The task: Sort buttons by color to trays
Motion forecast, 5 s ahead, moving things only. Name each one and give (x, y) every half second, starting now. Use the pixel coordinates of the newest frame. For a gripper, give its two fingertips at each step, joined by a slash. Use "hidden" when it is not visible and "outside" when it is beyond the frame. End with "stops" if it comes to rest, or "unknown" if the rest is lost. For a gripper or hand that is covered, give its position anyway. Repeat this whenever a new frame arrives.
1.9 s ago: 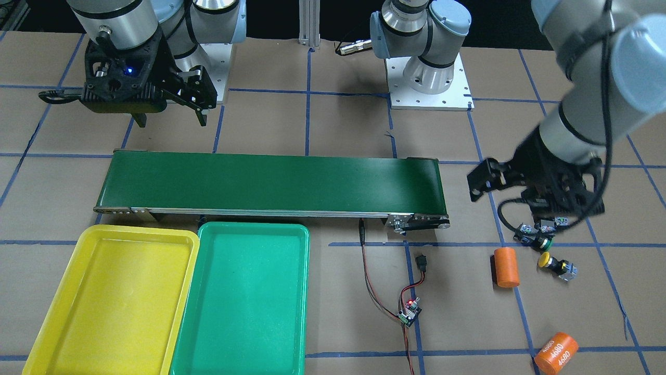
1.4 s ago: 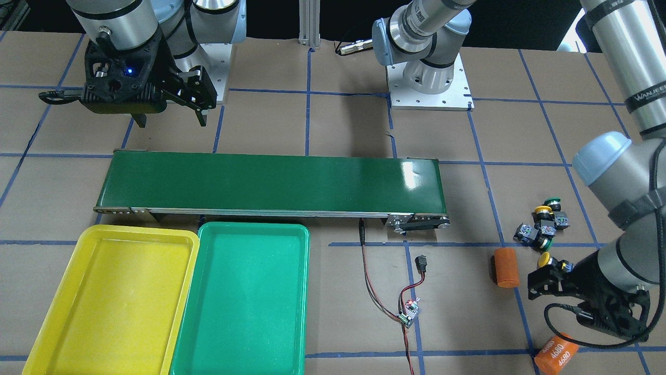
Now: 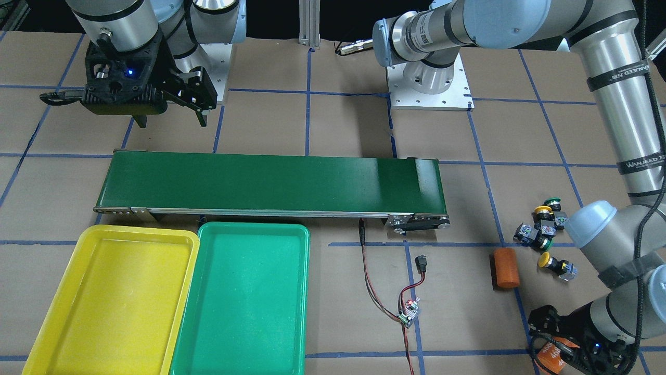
orange cylinder with white lettering: (557, 353) (554, 354) (551, 347) (519, 308) (462, 245) (409, 184) (404, 181) (400, 179) (392, 176) (385, 175) (379, 176)
robot's left gripper: (573, 357)/(531, 332) (570, 358)/(531, 331) (565, 356)/(535, 335) (536, 308)/(514, 299) (459, 230)/(440, 217) (418, 187)/(405, 171) (411, 177)/(398, 161) (437, 189)/(410, 161) (517, 217)/(481, 194) (596, 272)/(553, 253) (593, 285)/(553, 268)

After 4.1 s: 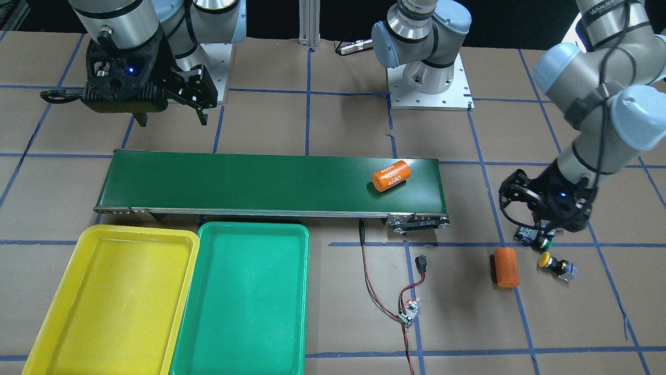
orange cylinder with white lettering: (390, 175) (384, 176) (377, 176) (371, 176) (365, 176) (358, 176) (352, 175) (345, 175) (338, 175) (331, 176) (324, 176)
yellow push button: (558, 267) (558, 267) (558, 267) (558, 267) (558, 267) (547, 259) (528, 247) (509, 235) (470, 219) (427, 202) (398, 190)
robot's left gripper: (540, 229)/(501, 208) (601, 279)/(559, 261) (588, 284)/(550, 268) (574, 280)/(538, 264) (566, 275)/(531, 260) (559, 268)/(527, 254) (564, 265)/(536, 254) (527, 239)/(496, 234) (444, 192)/(414, 193) (415, 186)/(385, 187) (462, 200)/(424, 201)

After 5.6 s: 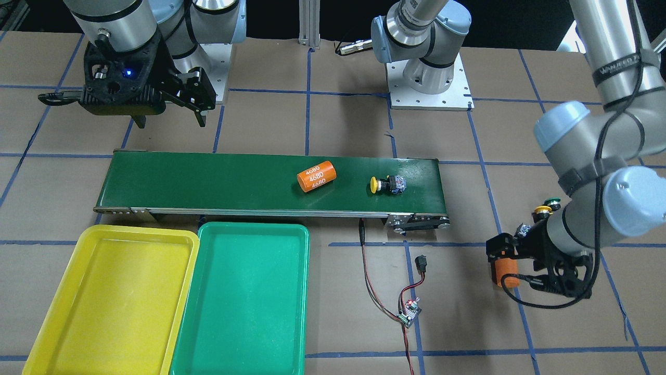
orange cylinder with white lettering: (316, 176) (309, 177) (303, 177) (296, 178) (288, 178) (280, 178) (273, 178) (264, 178) (257, 178) (250, 178) (243, 178)
plain orange cylinder: (506, 267) (506, 268) (506, 269) (507, 270) (480, 238) (454, 206) (399, 171) (388, 177) (382, 178) (376, 178) (370, 178)
yellow push button: (387, 184) (380, 184) (373, 184) (365, 184) (358, 184) (350, 184) (344, 184) (336, 184) (329, 184) (321, 184) (313, 183)
robot's left gripper: (531, 268)/(490, 259) (543, 296)/(505, 282) (532, 282)/(496, 274) (523, 271)/(488, 264) (506, 261)/(487, 257) (474, 216)/(454, 206) (410, 172)/(395, 158) (399, 181)/(386, 167) (419, 189)/(390, 165) (503, 192)/(465, 174) (538, 206)/(501, 192)

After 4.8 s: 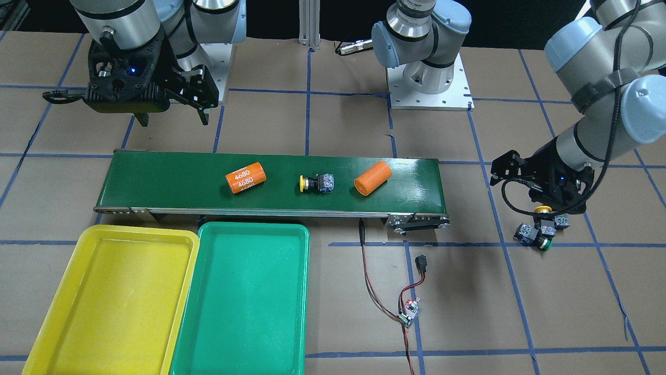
orange cylinder with white lettering: (246, 178) (238, 178) (230, 178) (223, 178) (215, 177) (208, 177) (200, 177) (193, 177) (185, 177) (178, 176) (171, 176)
plain orange cylinder: (373, 178) (365, 178) (358, 178) (350, 178) (343, 177) (336, 177) (329, 177) (322, 177) (315, 177) (308, 177) (301, 177)
yellow push button: (316, 183) (309, 183) (301, 183) (294, 183) (287, 183) (280, 183) (272, 182) (265, 182) (258, 182) (251, 182) (244, 181)
green push button: (534, 237) (534, 237) (534, 237) (534, 237) (534, 237) (527, 233) (514, 225) (479, 210) (417, 189) (404, 187) (394, 186)
robot's left gripper: (529, 198)/(492, 183) (548, 216)/(512, 205) (564, 237)/(527, 228) (558, 246)/(522, 236) (550, 244)/(516, 232) (538, 235)/(505, 223) (533, 232)/(505, 223) (492, 206)/(462, 202) (428, 183)/(398, 183) (426, 180)/(391, 181) (478, 199)/(440, 197)
robot's right gripper: (204, 122)/(149, 123) (204, 116)/(149, 117) (201, 111)/(146, 112) (200, 109)/(145, 110) (203, 95)/(148, 96) (210, 82)/(158, 84) (213, 80)/(162, 91) (213, 83)/(171, 106) (216, 104)/(185, 133) (212, 104)/(186, 135) (222, 109)/(199, 142)

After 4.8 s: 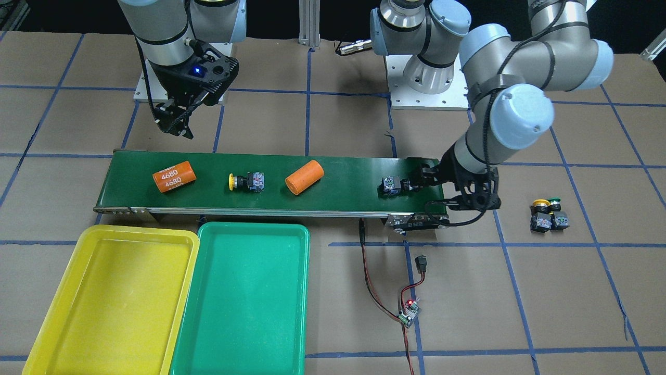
orange cylinder with white lettering: (174, 176) (167, 176) (159, 176) (152, 176) (145, 176) (137, 176) (129, 176) (121, 175) (112, 174) (89, 190) (67, 205)
plain orange cylinder: (304, 177) (297, 177) (290, 176) (283, 176) (276, 176) (269, 176) (261, 176) (253, 175) (245, 175) (239, 176) (232, 177)
yellow push button: (247, 181) (239, 181) (232, 181) (225, 181) (218, 181) (211, 180) (205, 180) (200, 181) (194, 182) (166, 216) (139, 249)
green push button: (396, 186) (390, 186) (384, 186) (377, 185) (370, 185) (363, 185) (356, 185) (349, 185) (341, 184) (334, 184) (326, 184)
yellow push button: (540, 216) (540, 216) (540, 216) (539, 215) (537, 213) (536, 211) (533, 210) (530, 208) (526, 206) (509, 204) (493, 202)
robot's left gripper: (453, 188)/(416, 188) (523, 218)/(487, 212) (562, 216)/(529, 210) (560, 224)/(530, 219) (552, 229)/(522, 223) (541, 225)/(511, 218) (532, 220)/(501, 213) (532, 219)/(499, 211) (532, 219)/(500, 210) (527, 218)/(499, 209) (517, 217)/(502, 213)
robot's right gripper: (214, 104)/(190, 136) (225, 112)/(206, 147) (217, 141)/(202, 175) (212, 146)/(200, 179) (202, 153)/(191, 185) (201, 153)/(191, 186) (202, 157)/(193, 187) (197, 165)/(190, 186) (192, 174)/(188, 186) (166, 210)/(160, 223) (134, 234)/(126, 249)

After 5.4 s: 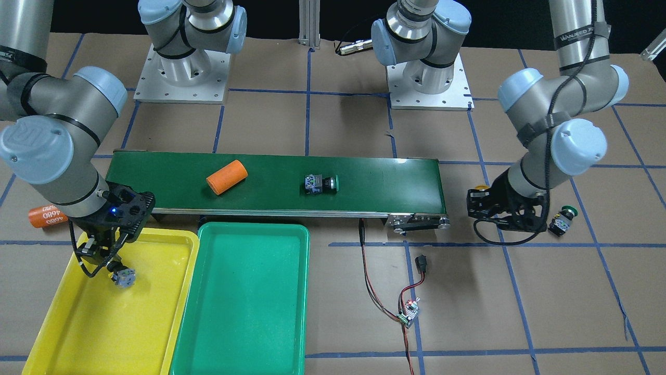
plain orange cylinder: (227, 177) (220, 177) (213, 178) (206, 178) (199, 178) (192, 178) (186, 178) (177, 178) (168, 178) (159, 178) (149, 178)
green push button: (321, 184) (314, 184) (307, 184) (300, 183) (292, 183) (285, 183) (277, 183) (270, 183) (262, 182) (254, 182) (247, 182)
yellow push button: (481, 200) (451, 197) (421, 193) (391, 190) (383, 189) (376, 189) (369, 189) (361, 189) (354, 189) (346, 189) (338, 189)
green push button: (563, 220) (563, 220) (563, 220) (563, 220) (563, 220) (563, 220) (563, 220) (563, 218) (563, 217) (515, 206) (452, 191)
robot's left gripper: (485, 214)/(470, 213) (418, 200)/(402, 201) (427, 200)/(397, 201) (511, 214)/(475, 214) (571, 232)/(534, 223) (568, 230)/(536, 214) (567, 235)/(536, 218) (568, 236)/(537, 219) (564, 228)/(549, 220) (528, 221)/(513, 216) (455, 200)/(438, 197)
robot's right gripper: (135, 225)/(119, 255) (150, 193)/(135, 231) (166, 157)/(155, 193) (171, 149)/(160, 184) (179, 146)/(169, 181) (185, 148)/(177, 183) (186, 149)/(178, 183) (186, 149)/(179, 184) stops

